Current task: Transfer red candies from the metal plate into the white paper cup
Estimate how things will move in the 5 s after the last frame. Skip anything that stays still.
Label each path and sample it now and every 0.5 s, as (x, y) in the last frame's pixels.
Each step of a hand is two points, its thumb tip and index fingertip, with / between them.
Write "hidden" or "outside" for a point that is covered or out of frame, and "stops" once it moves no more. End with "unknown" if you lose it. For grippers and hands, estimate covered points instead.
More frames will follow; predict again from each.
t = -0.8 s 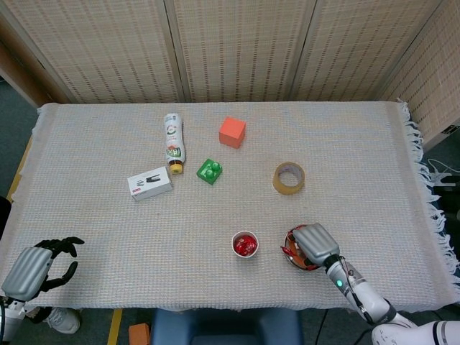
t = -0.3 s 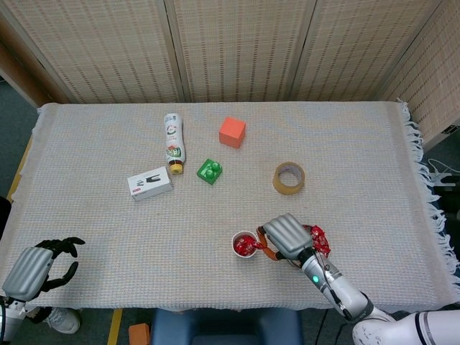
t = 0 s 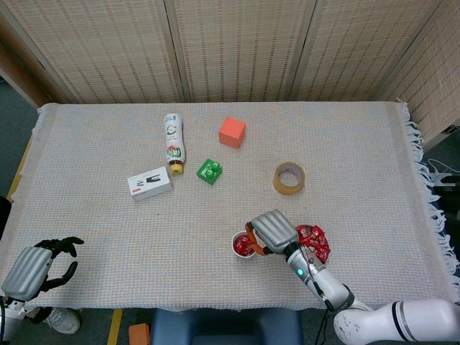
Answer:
red wrapped candy: (299, 236) (299, 236) (295, 237) (295, 236) (296, 237) (296, 240) (300, 244) (279, 244) (255, 247) (251, 244) (248, 244)
right robot hand: (253, 245)/(251, 239) (252, 246)/(249, 239) (298, 249)/(291, 236) (307, 245)/(299, 229) (300, 243)/(296, 228) (300, 245)/(296, 234) (300, 247)/(300, 239) (280, 247)/(280, 239) (259, 249)/(259, 242) (257, 247)/(255, 240) (272, 246)/(262, 226)

